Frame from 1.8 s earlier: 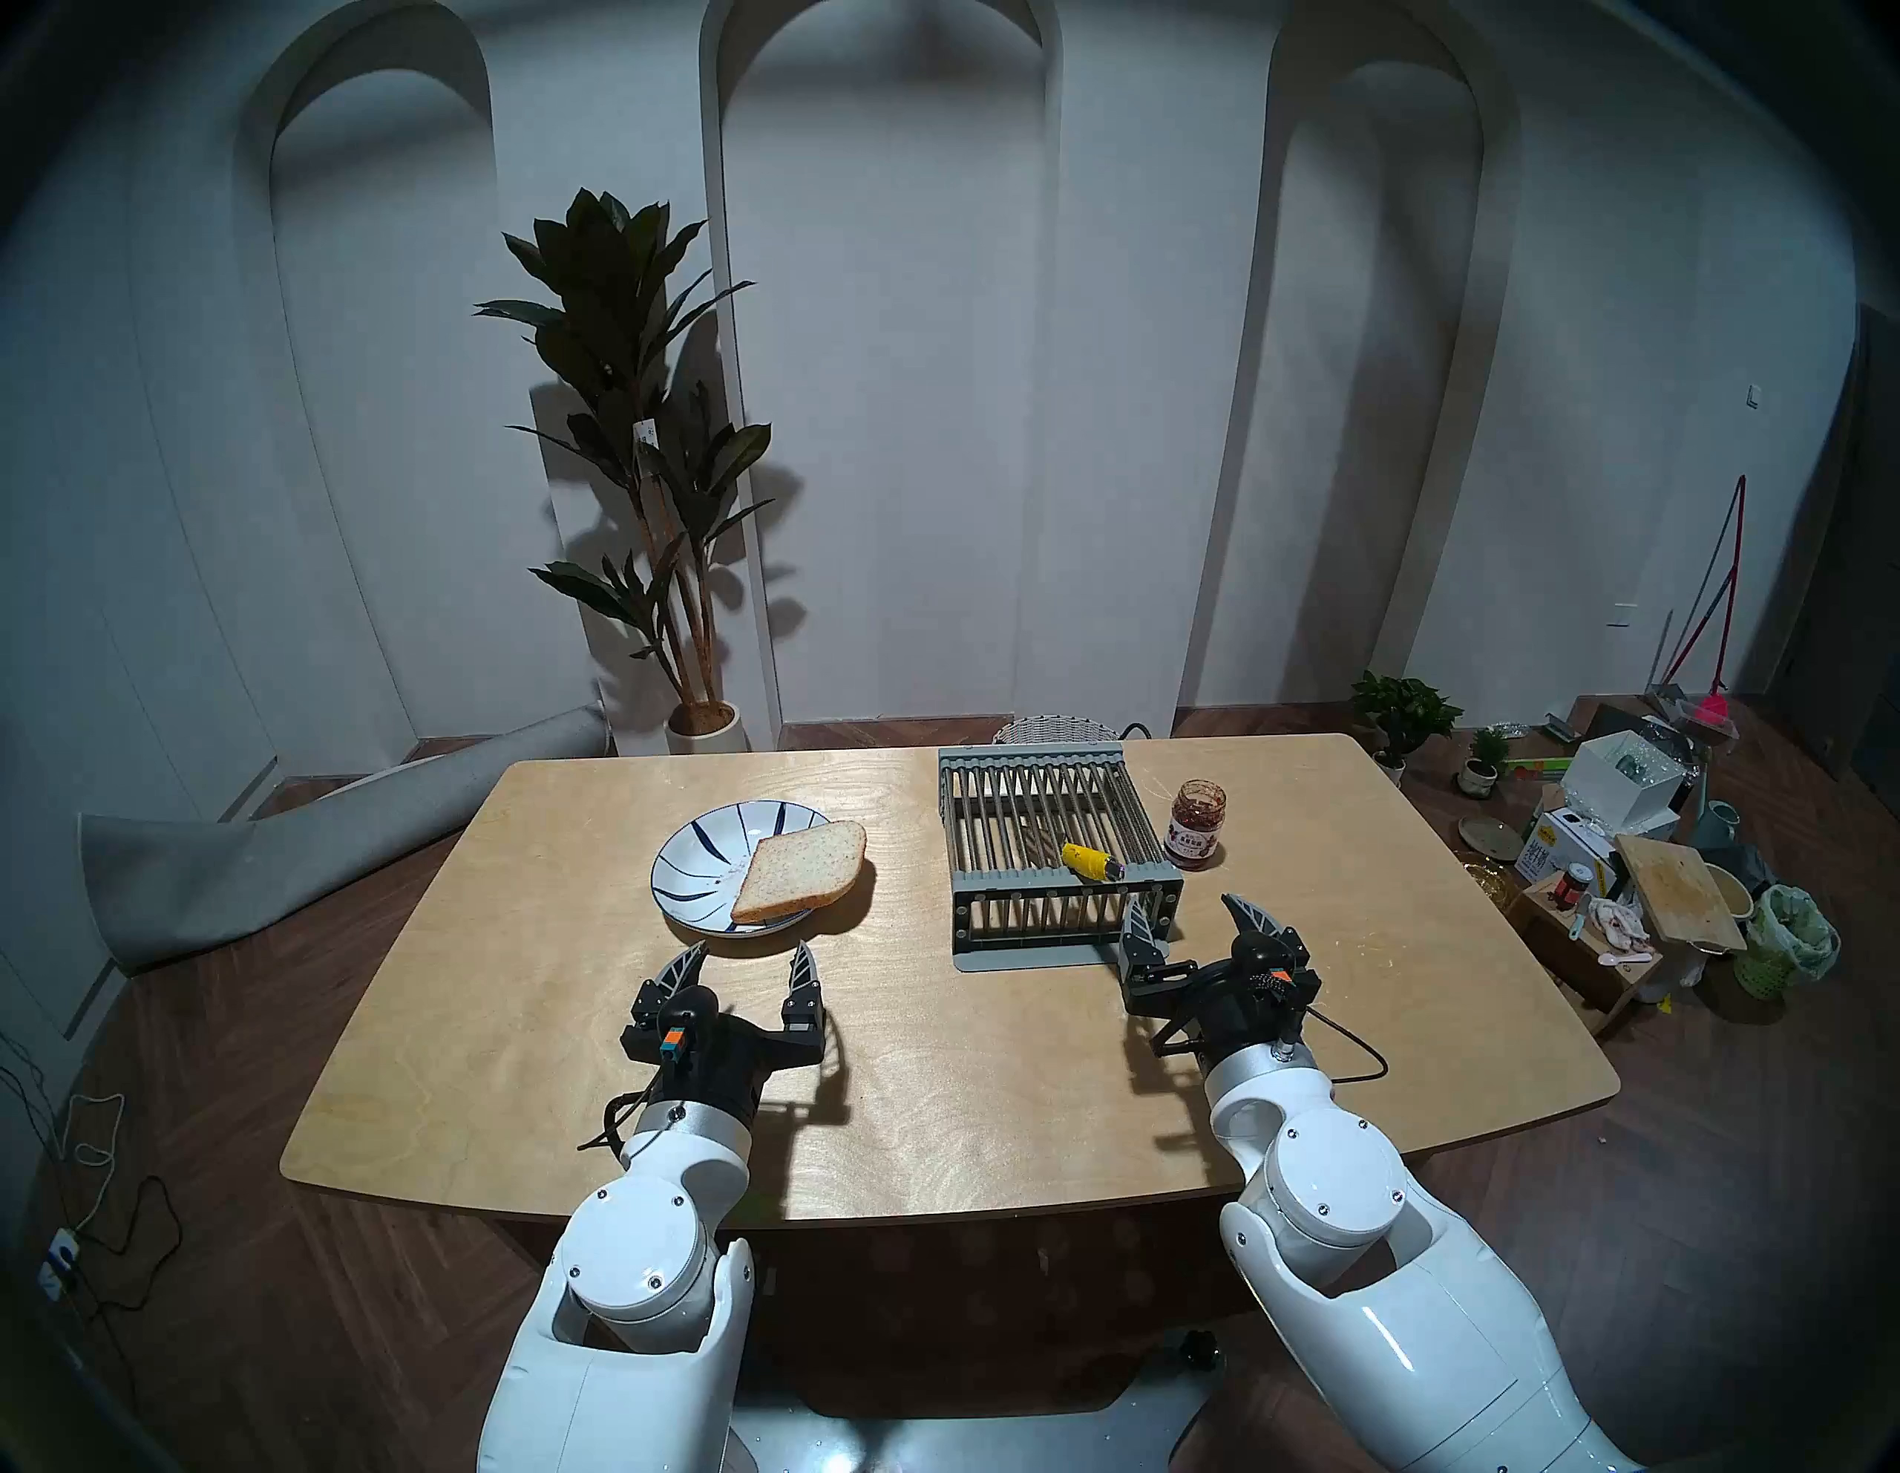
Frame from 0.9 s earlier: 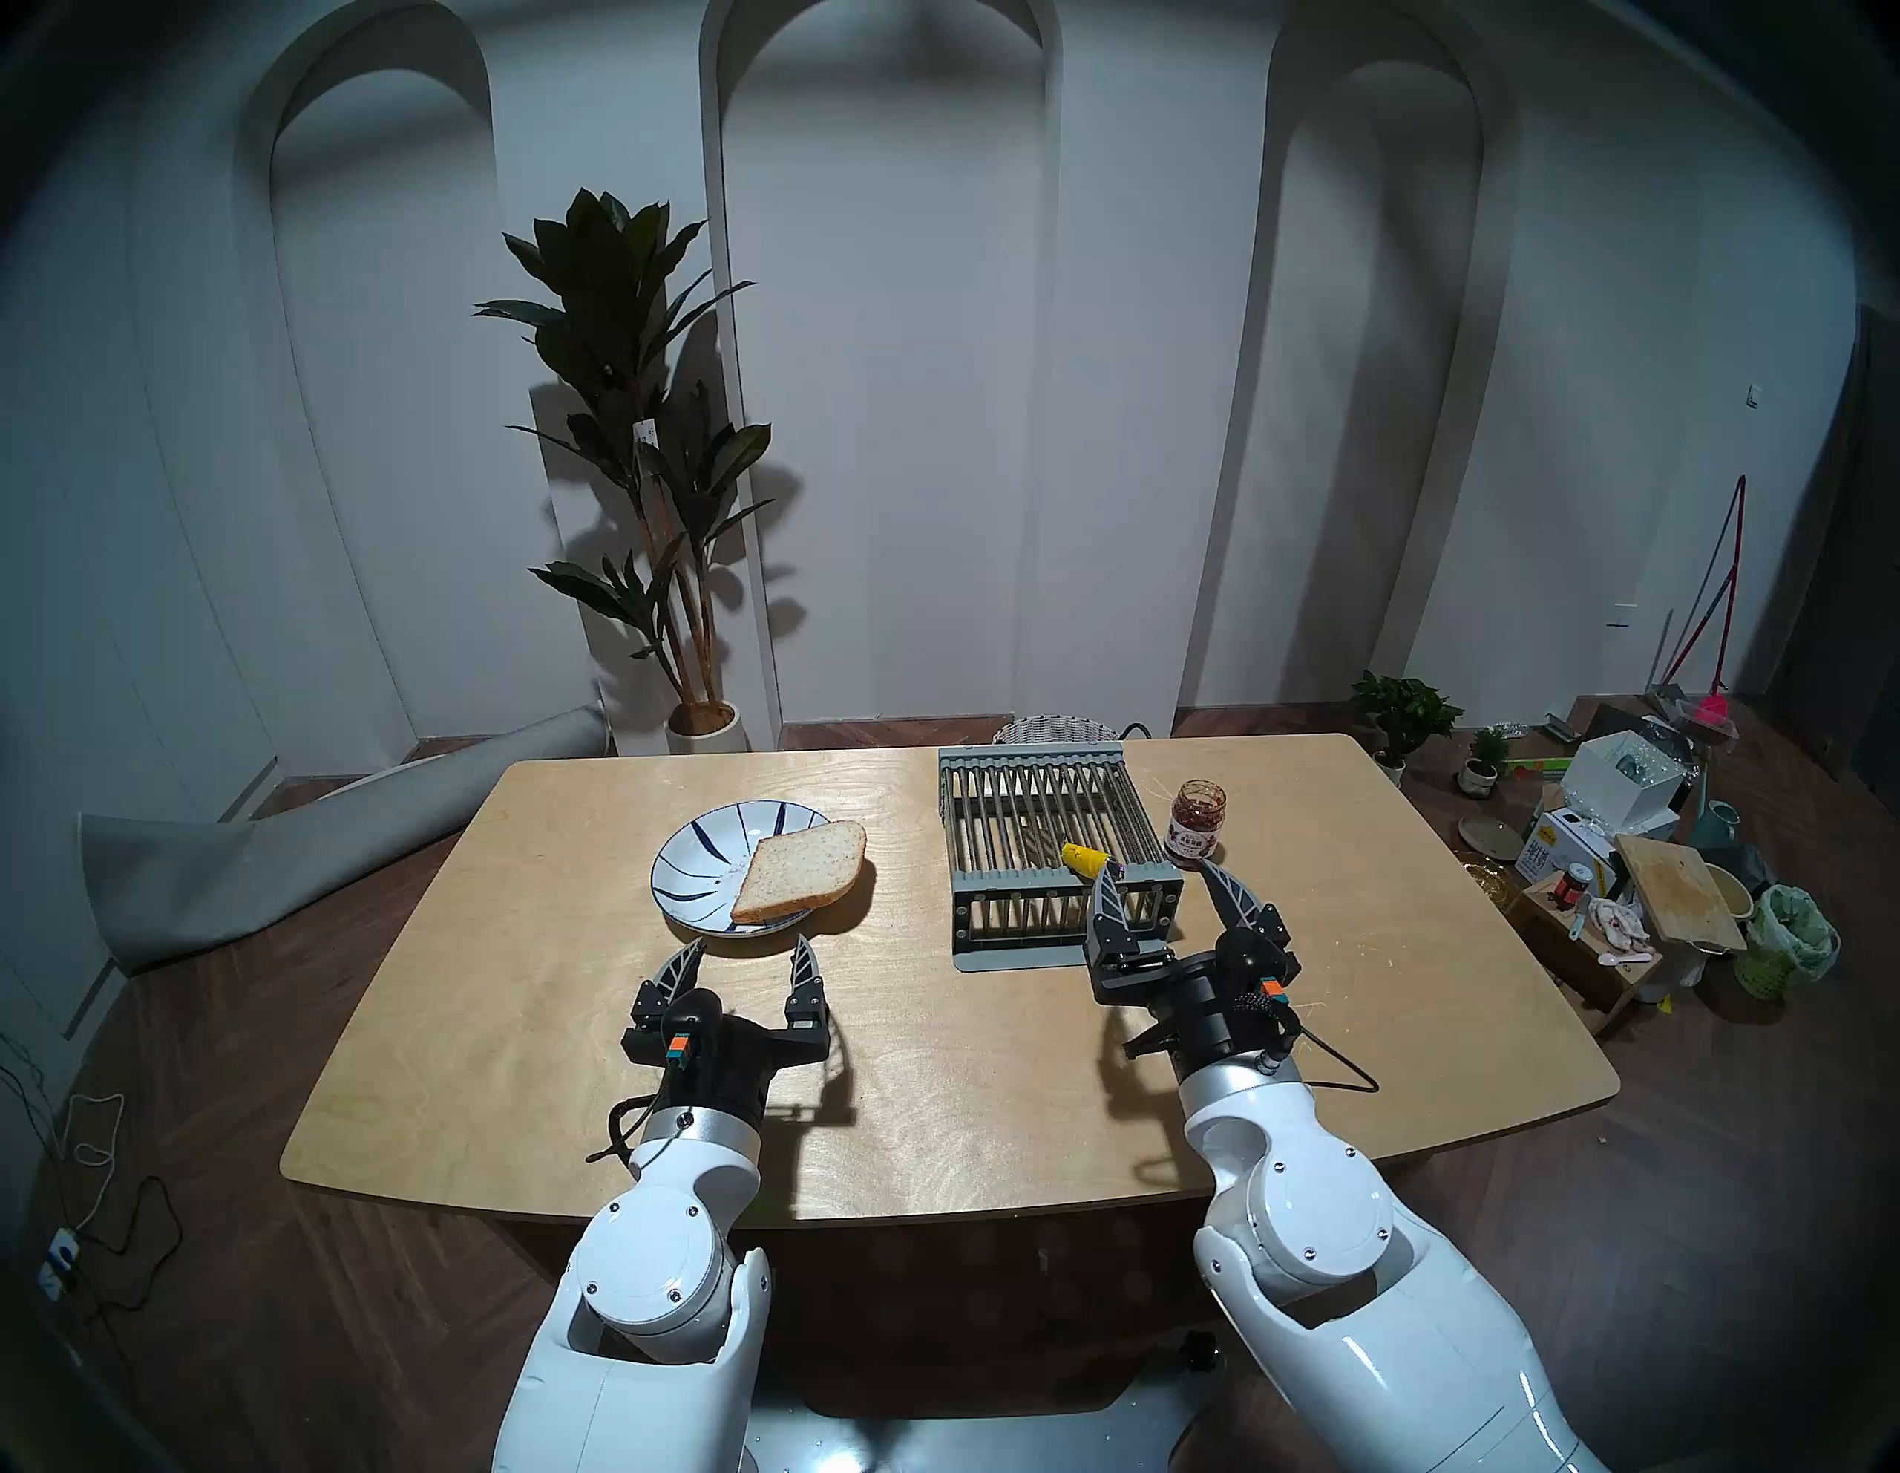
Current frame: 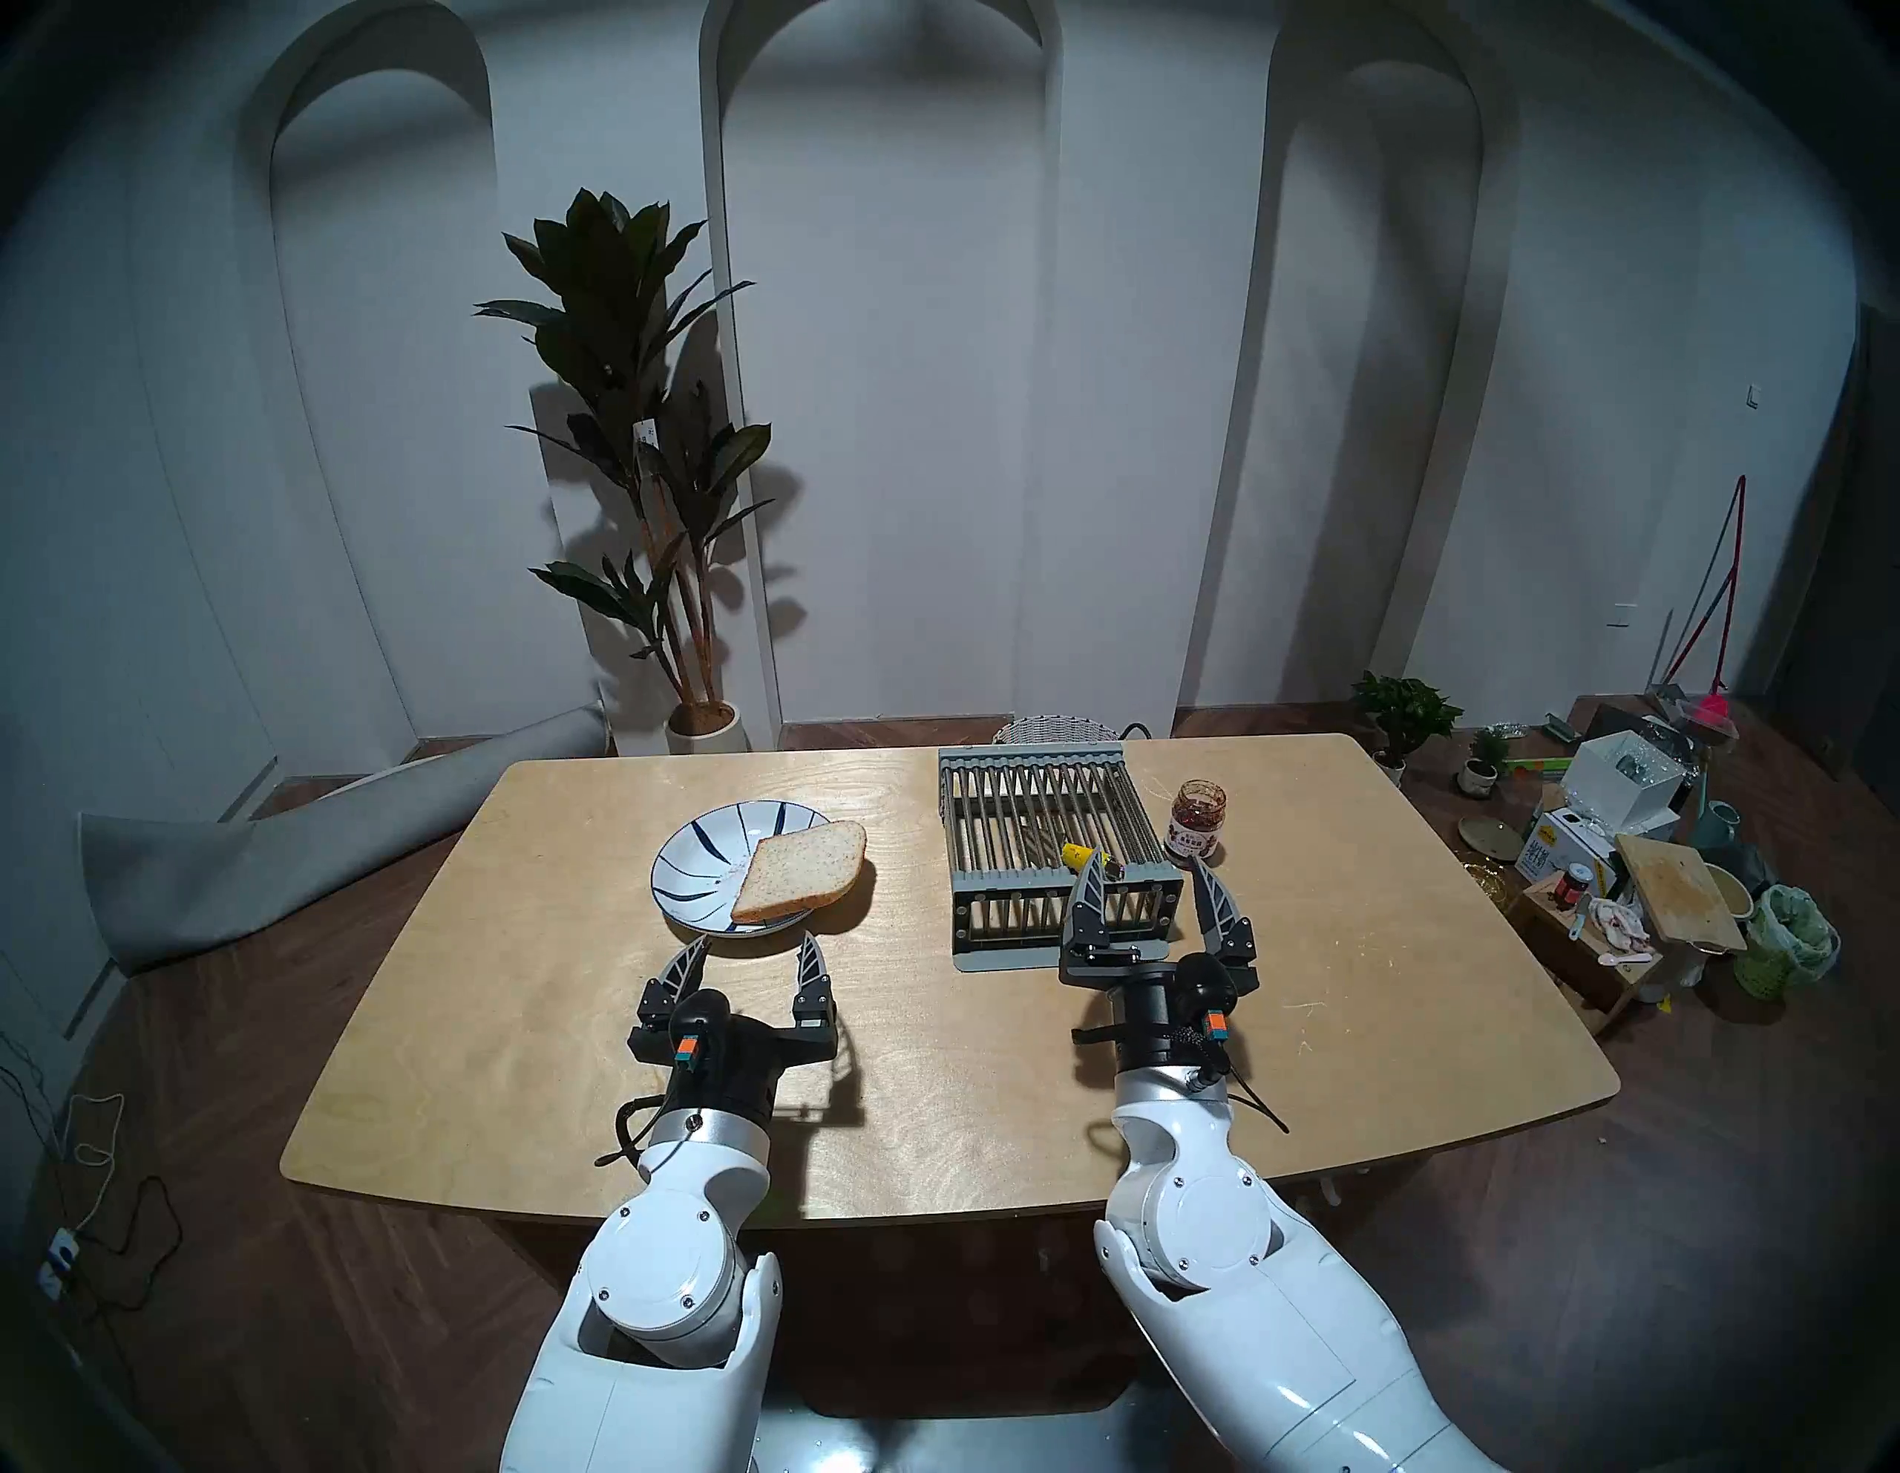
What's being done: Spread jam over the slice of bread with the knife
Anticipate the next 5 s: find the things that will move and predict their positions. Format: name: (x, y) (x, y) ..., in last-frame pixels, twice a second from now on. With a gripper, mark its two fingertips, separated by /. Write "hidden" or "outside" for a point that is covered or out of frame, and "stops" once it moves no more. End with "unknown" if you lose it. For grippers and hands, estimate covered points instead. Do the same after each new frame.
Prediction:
yellow-handled knife: (1072, 855) (1072, 855) (1072, 855) (1076, 855) (1081, 855) (1092, 849) (1122, 832) hidden hidden hidden hidden
grey dish rack: (1054, 852) (1054, 852) (1054, 852) (1054, 852) (1054, 852) (1069, 849) (1087, 852) (1088, 852) (1089, 852) (1128, 861) (1126, 866)
jam jar: (1193, 823) (1193, 823) (1193, 823) (1193, 823) (1193, 823) (1193, 823) (1199, 823) (1201, 824) (1202, 825) (1235, 826) (1238, 826)
robot's right gripper: (1180, 858)/(1090, 849) (1164, 842)/(1076, 830) (1155, 834)/(1067, 823) (1148, 841)/(1063, 830) (1141, 831)/(1065, 820) (1106, 826)/(1070, 821) (1123, 800)/(1112, 797) (1121, 775)/(1110, 771) (1146, 748)/(1136, 745) (1199, 705)/(1189, 702) (1199, 667)/(1188, 664)

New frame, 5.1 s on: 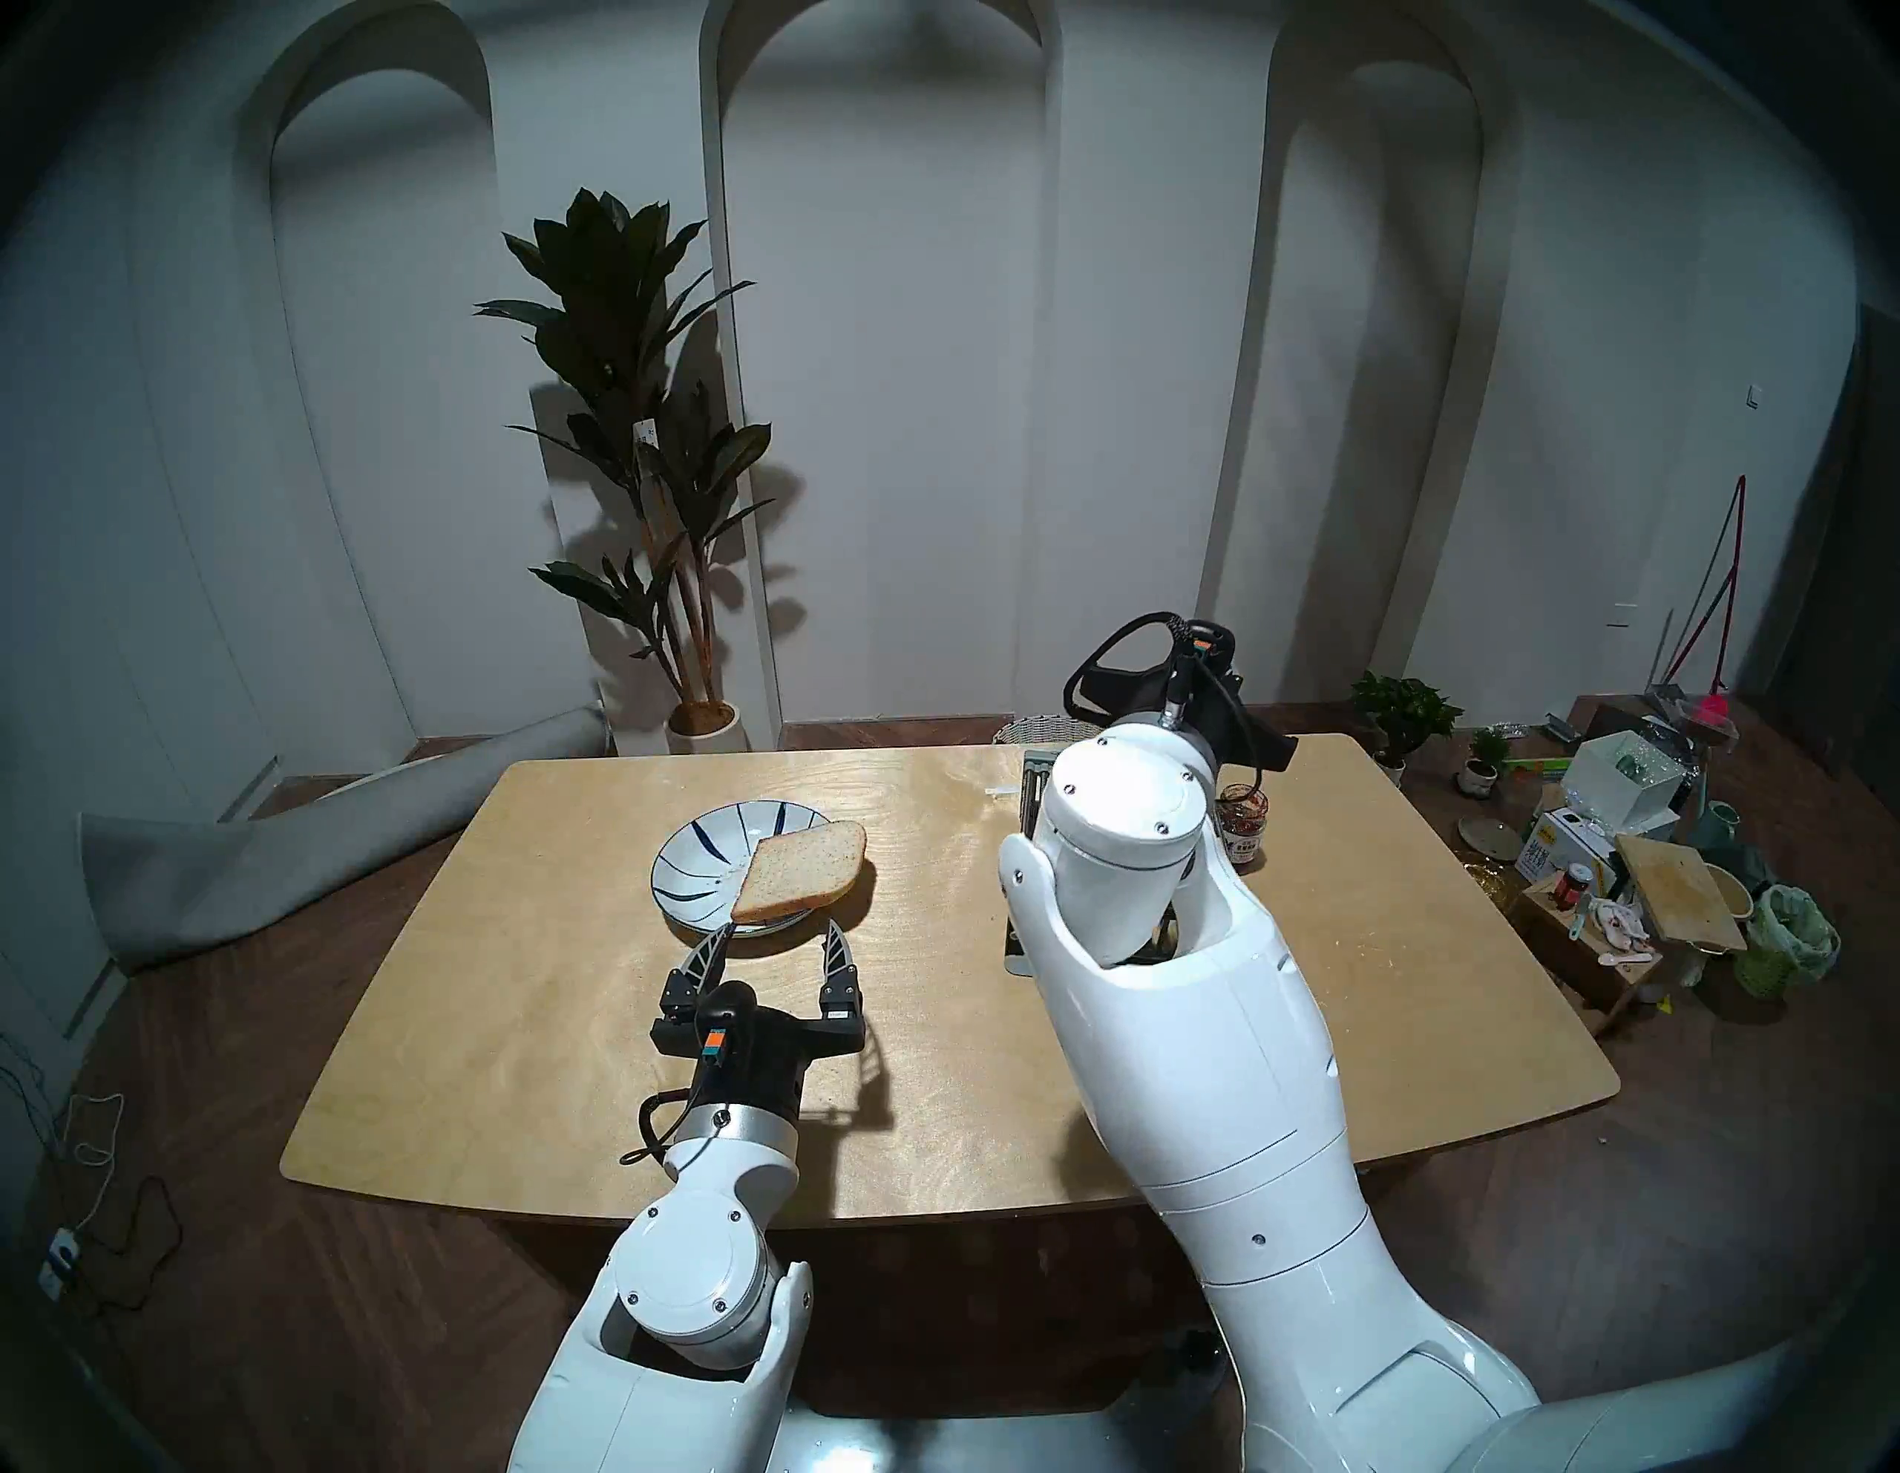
robot's left gripper: (726, 929)/(823, 927) (748, 925)/(845, 925) (773, 920)/(868, 923) (779, 920)/(875, 920) (782, 918)/(878, 913) (778, 907)/(874, 901) stops
robot's right gripper: (1206, 658)/(1196, 654) (1312, 600)/(1302, 596) (1313, 609)/(1304, 606) (1305, 580)/(1296, 578) (1302, 574)/(1294, 572) (1300, 588)/(1292, 586) (1286, 611)/(1278, 609) (1273, 626)/(1265, 624) (1273, 650)/(1266, 648) (1257, 672)/(1250, 671) (1233, 653)/(1226, 652)

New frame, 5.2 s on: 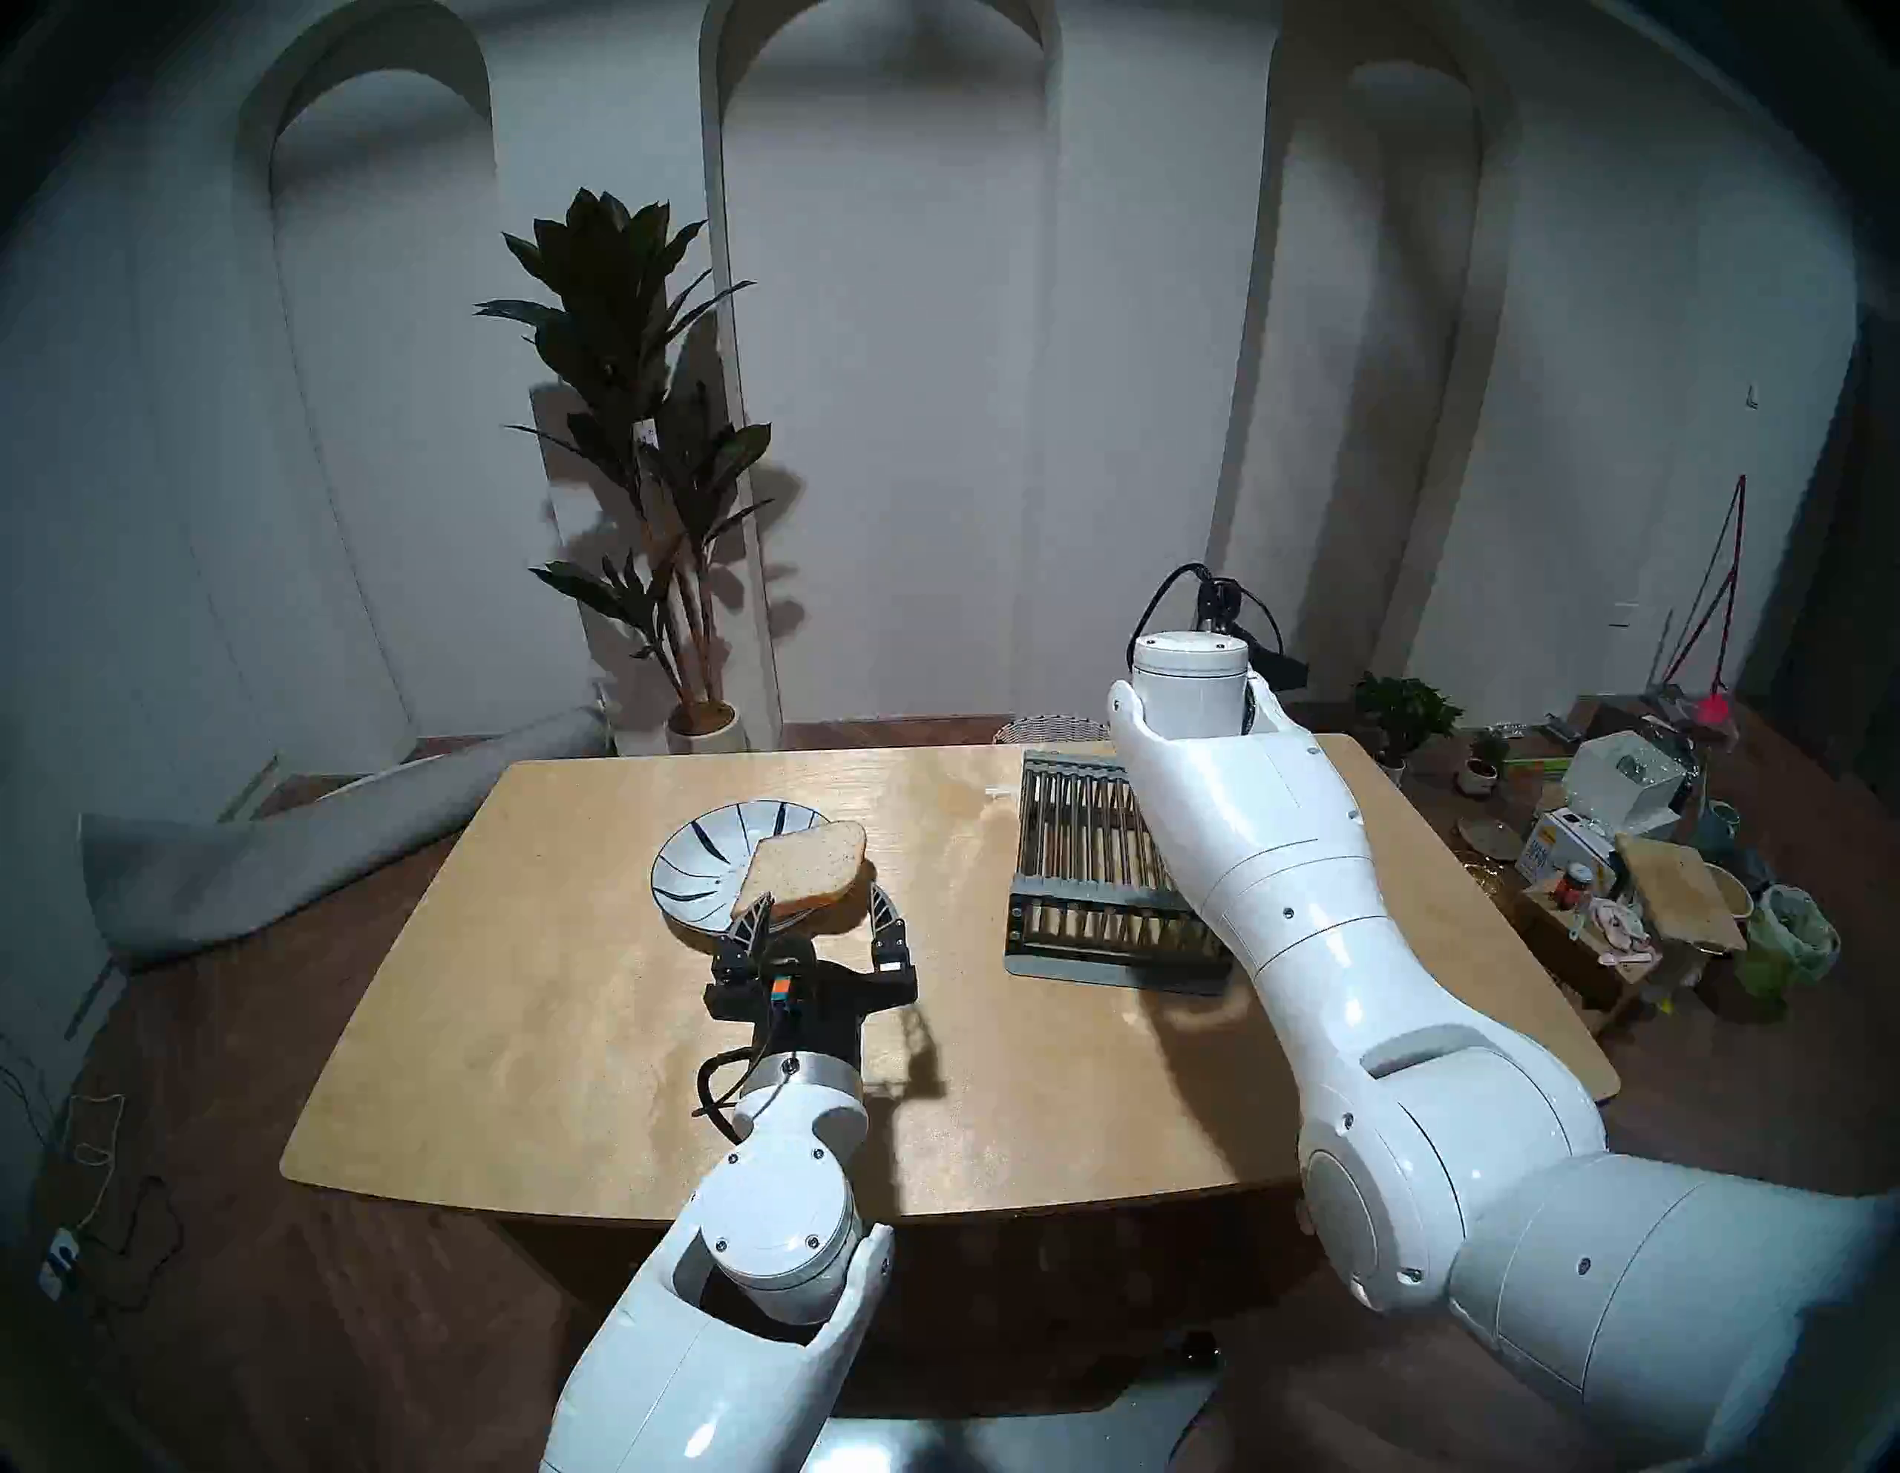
robot's left gripper: (767, 898)/(864, 889) (762, 901)/(858, 891) (762, 900)/(860, 891) (758, 897)/(855, 887) (749, 894)/(848, 883) (739, 896)/(837, 883) (734, 897)/(831, 884) (735, 896)/(832, 883) (741, 894)/(838, 882) (744, 890)/(842, 879) (696, 873)/(796, 861)
robot's right gripper: (1223, 646)/(1216, 646) (1221, 649)/(1214, 649) (1221, 658)/(1214, 658) (1213, 675)/(1206, 675) (1209, 668)/(1203, 669) (1202, 652)/(1195, 654) (1197, 629)/(1190, 631) (1207, 608)/(1200, 610) (1221, 596)/(1214, 597) (1238, 561)/(1230, 561) (1203, 516)/(1195, 515)

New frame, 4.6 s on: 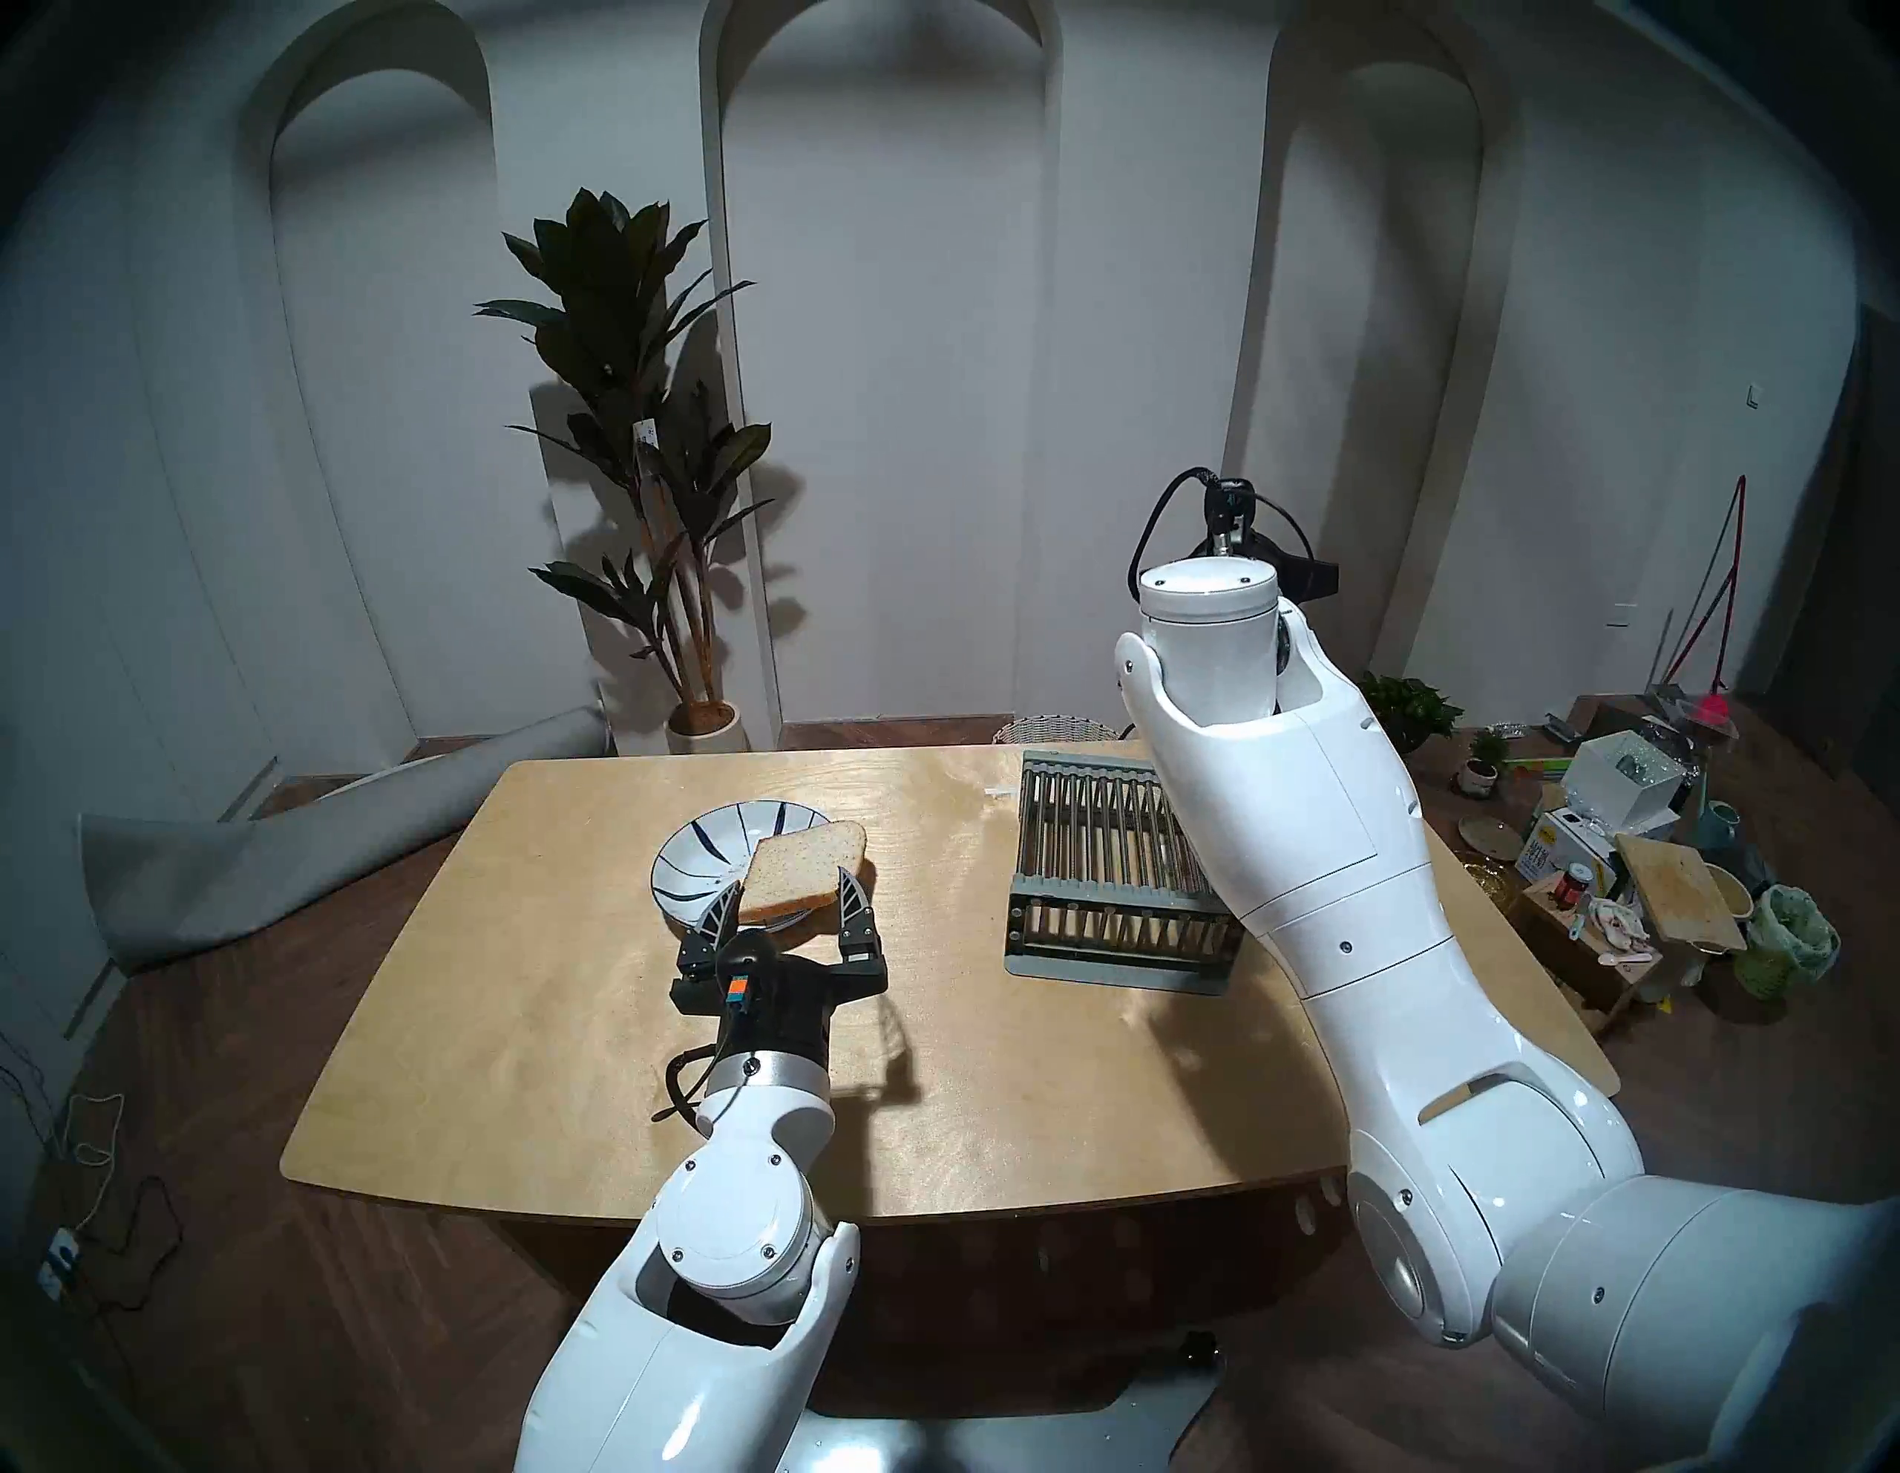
yellow-handled knife: hidden hidden (986, 719) (934, 749) (892, 776) (886, 770) (885, 763) (885, 763) (885, 770) (885, 777) (877, 791)
robot's left gripper: (738, 887)/(836, 875) (687, 874)/(786, 863) (616, 881)/(713, 872) (591, 879)/(685, 871) (545, 863)/(632, 842) (556, 894)/(616, 853) (608, 878)/(663, 840) (623, 895)/(677, 859) (640, 900)/(695, 867) (648, 905)/(688, 882) (652, 895)/(670, 885)
robot's right gripper: (1236, 550)/(1228, 550) (1188, 519)/(1180, 517) (1082, 589)/(1075, 585) (983, 657)/(977, 652) (963, 703)/(958, 698) (935, 692)/(932, 687) (963, 702)/(960, 697) (955, 689)/(953, 685) (950, 698)/(946, 693) (947, 709)/(943, 704) (921, 726)/(918, 722)

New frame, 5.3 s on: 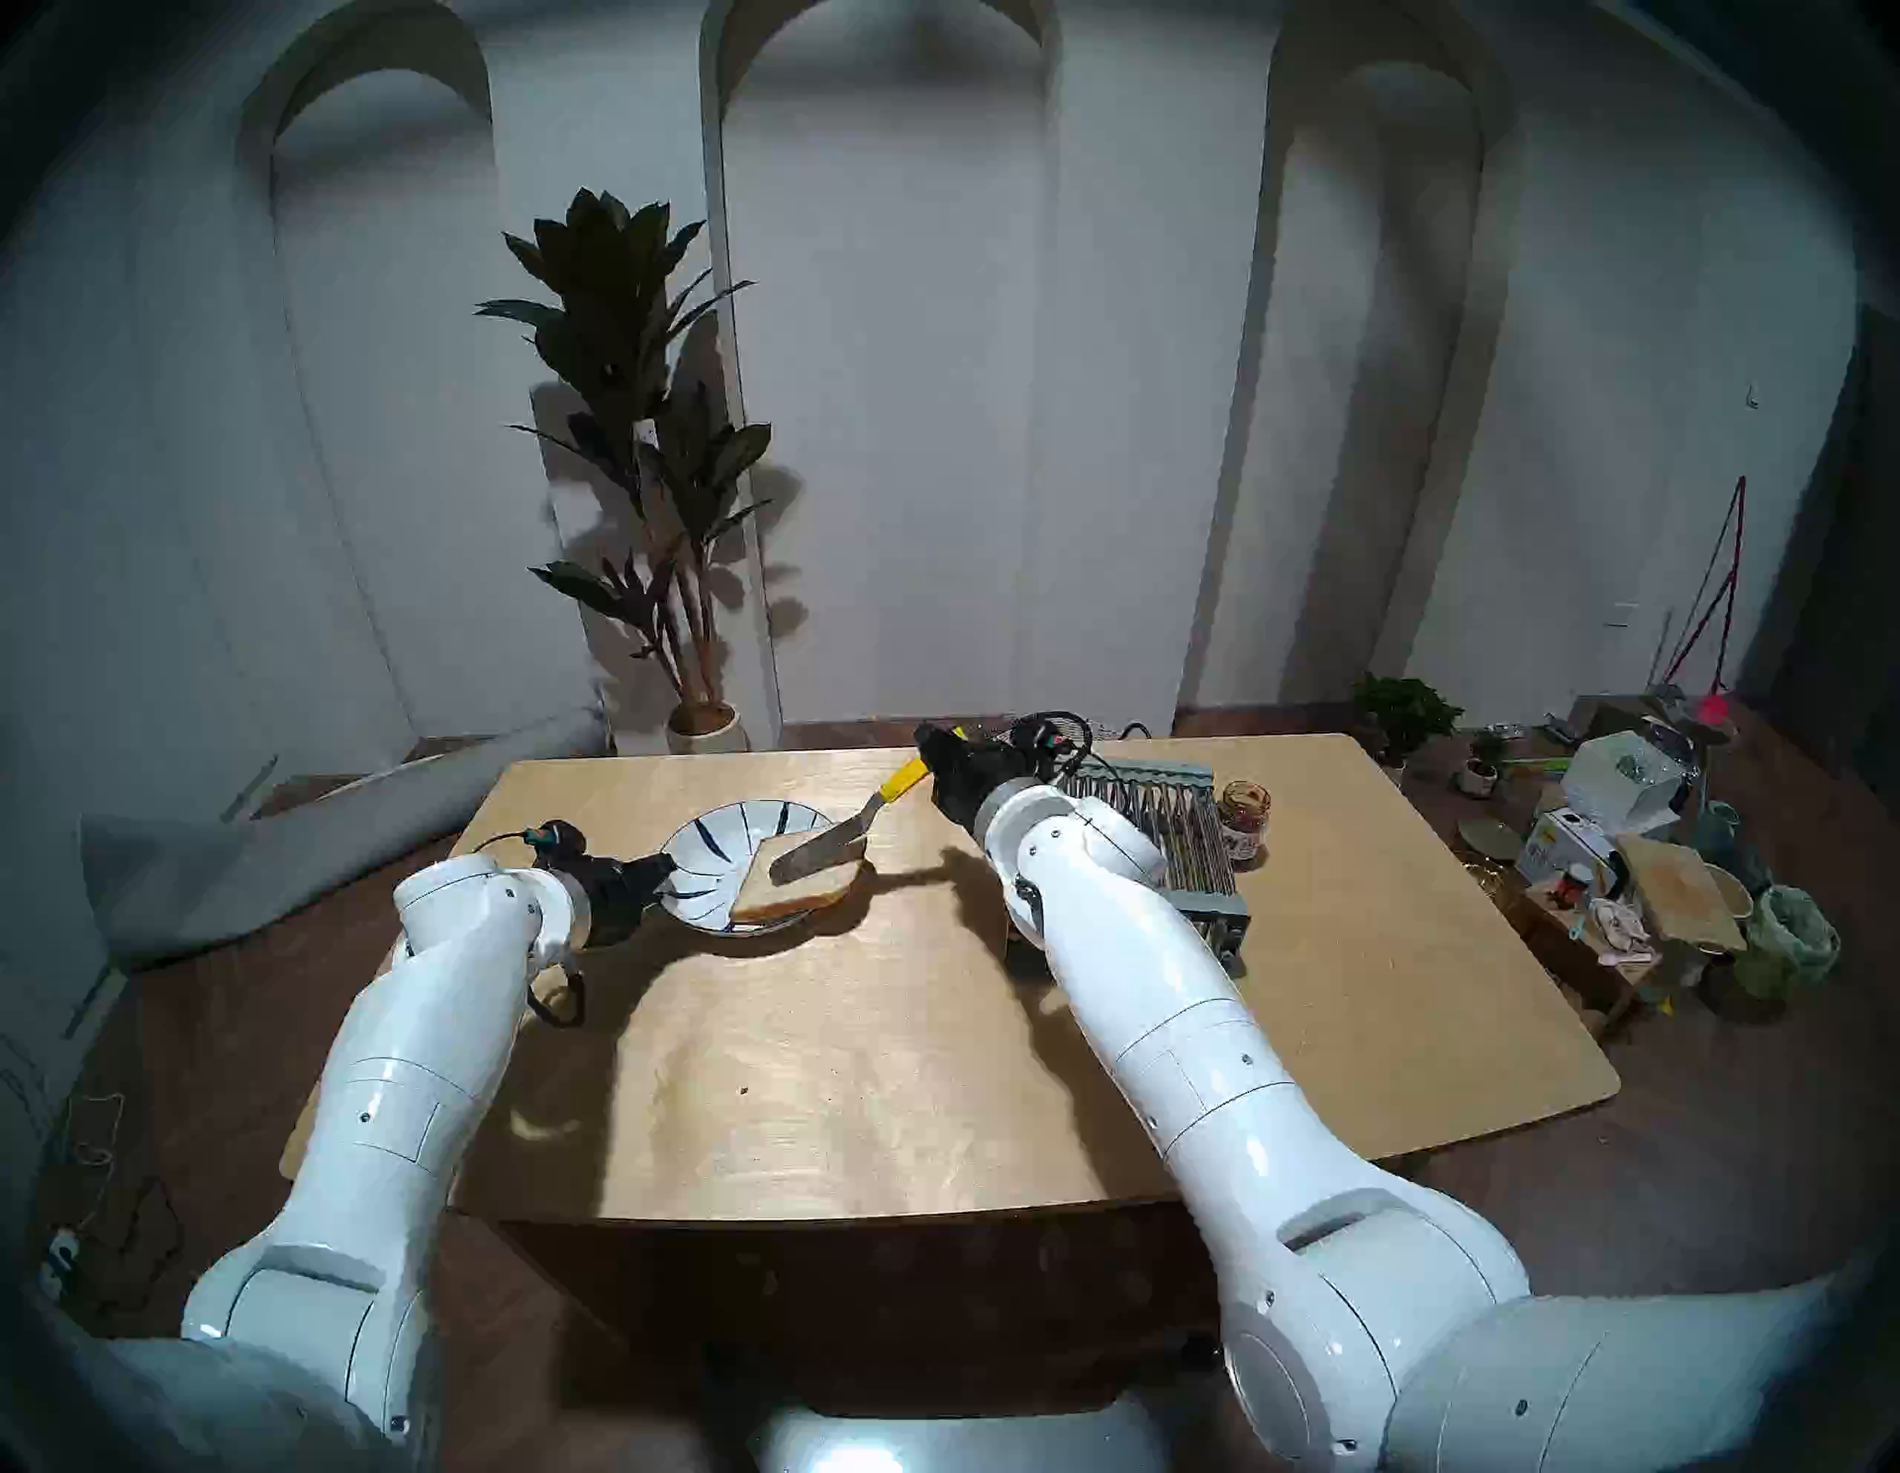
yellow-handled knife: (867, 805) (855, 817) (852, 817) (849, 814) (849, 814) (859, 806) (870, 798) (880, 766) (890, 699) (899, 633) (840, 561)
robot's right gripper: (912, 738)/(908, 734) (898, 756)/(893, 752) (903, 756)/(898, 752) (895, 742)/(890, 738) (894, 740)/(889, 737) (892, 734)/(886, 731) (913, 729)/(908, 726) (932, 710)/(926, 707) (963, 654)/(958, 651) (940, 552)/(934, 548) (876, 473)/(870, 469)

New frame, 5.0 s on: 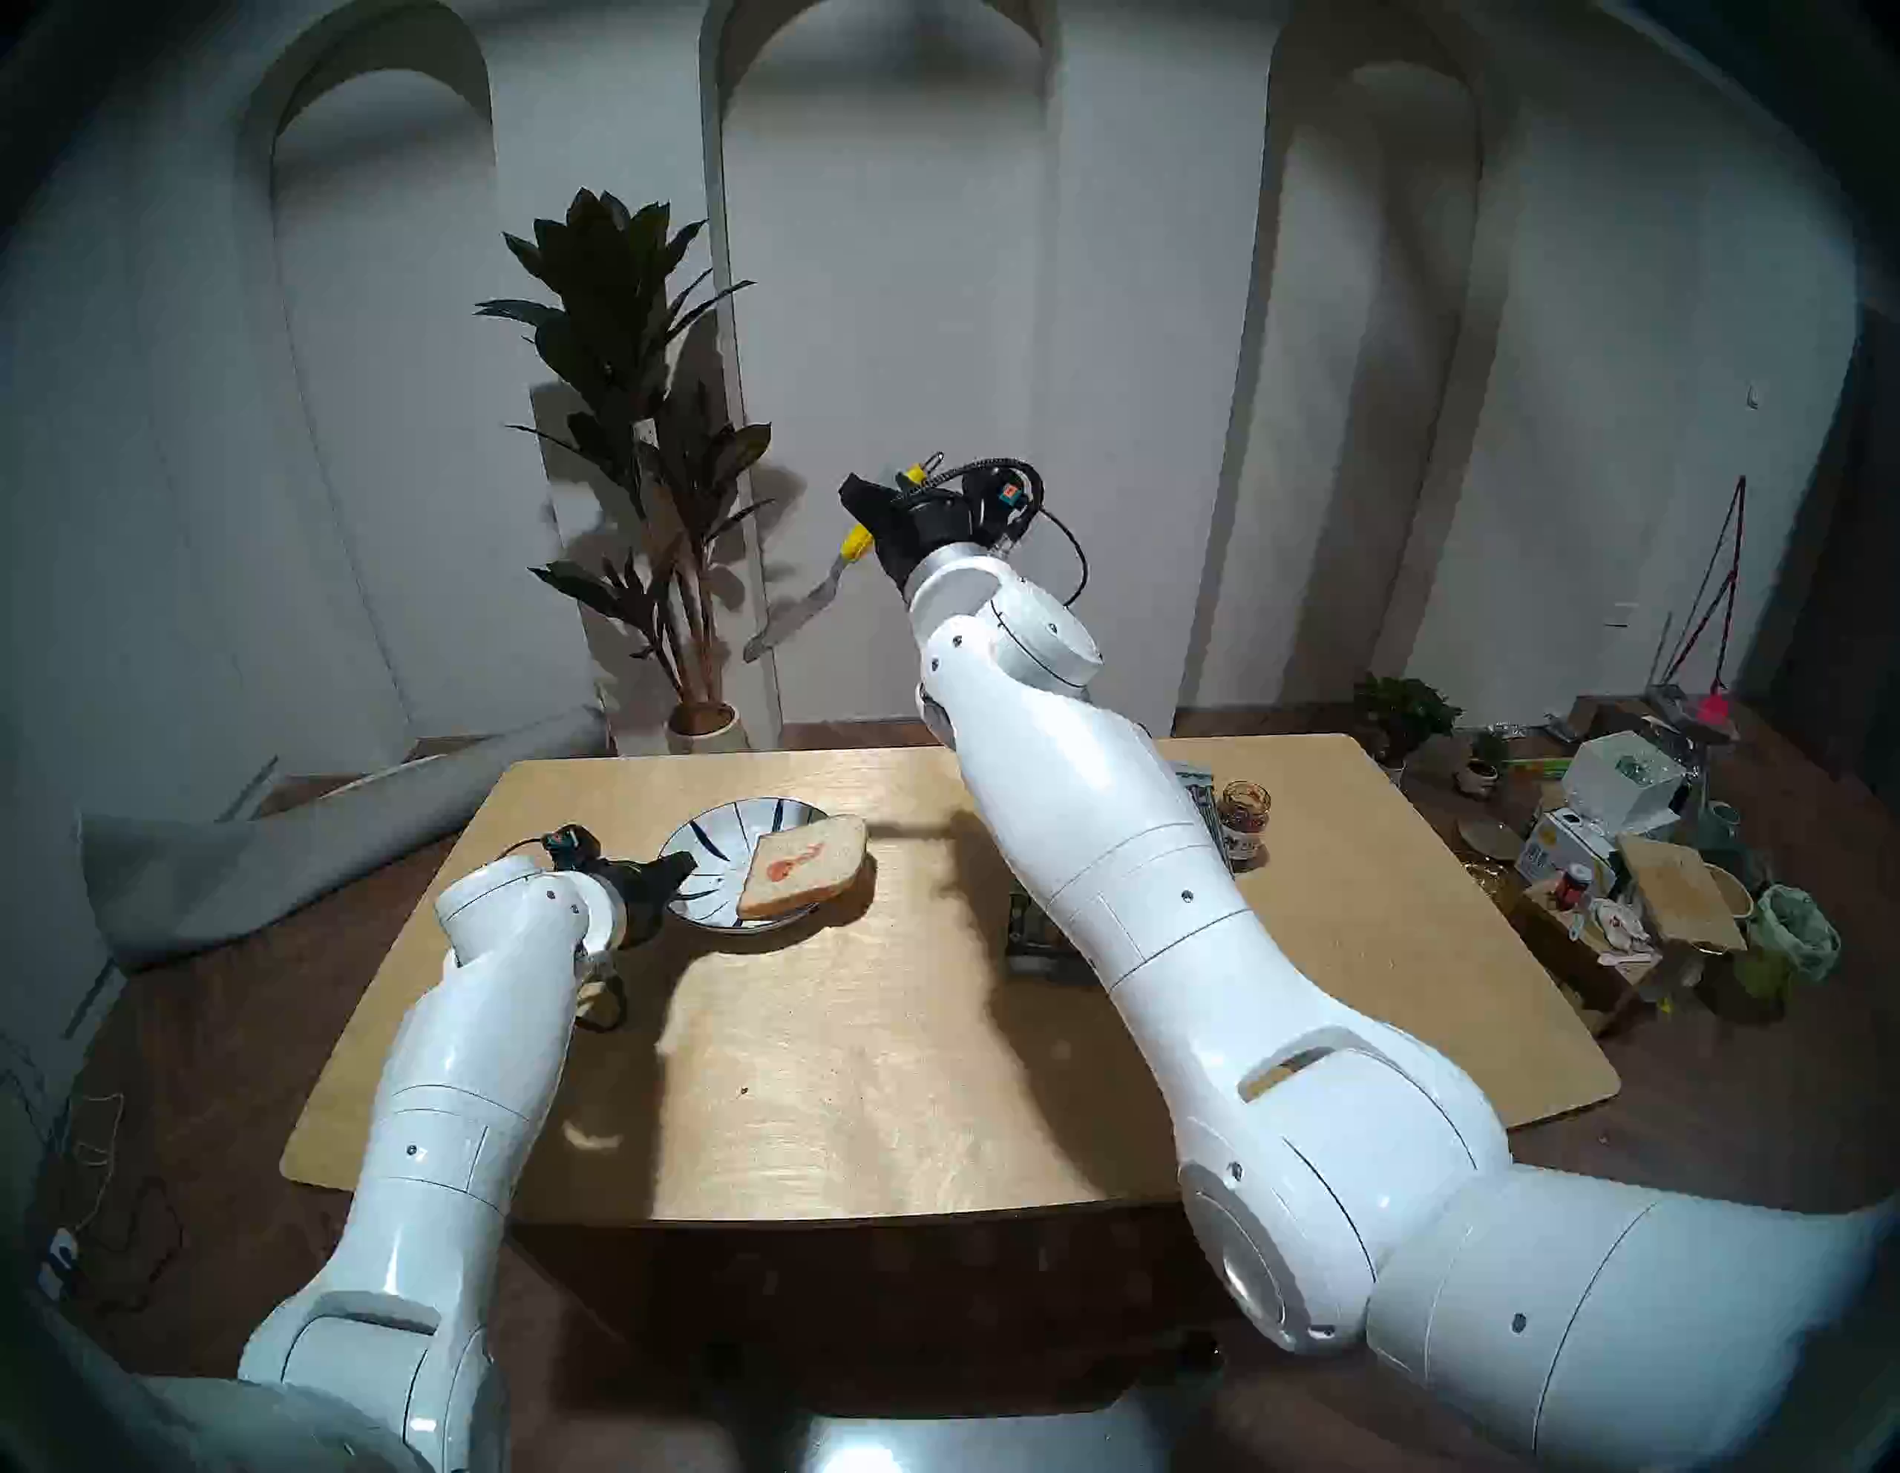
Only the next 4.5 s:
yellow-handled knife: (840, 561) (876, 604) (938, 613) (1062, 610) (1177, 640) (1235, 688) (1258, 732) stops
robot's left gripper: (661, 892)/(662, 890) (636, 909)/(695, 870) (582, 860)/(649, 824) (552, 801)/(630, 774) (543, 776)/(633, 758) (558, 770)/(657, 763) (571, 770)/(671, 774) (579, 758)/(679, 761) stops
robot's right gripper: (876, 473)/(870, 469) (904, 533)/(899, 529) (963, 537)/(957, 533) (1105, 513)/(1098, 509) (1211, 553)/(1203, 551) (1256, 599)/(1247, 597) (1258, 672)/(1249, 669) stops

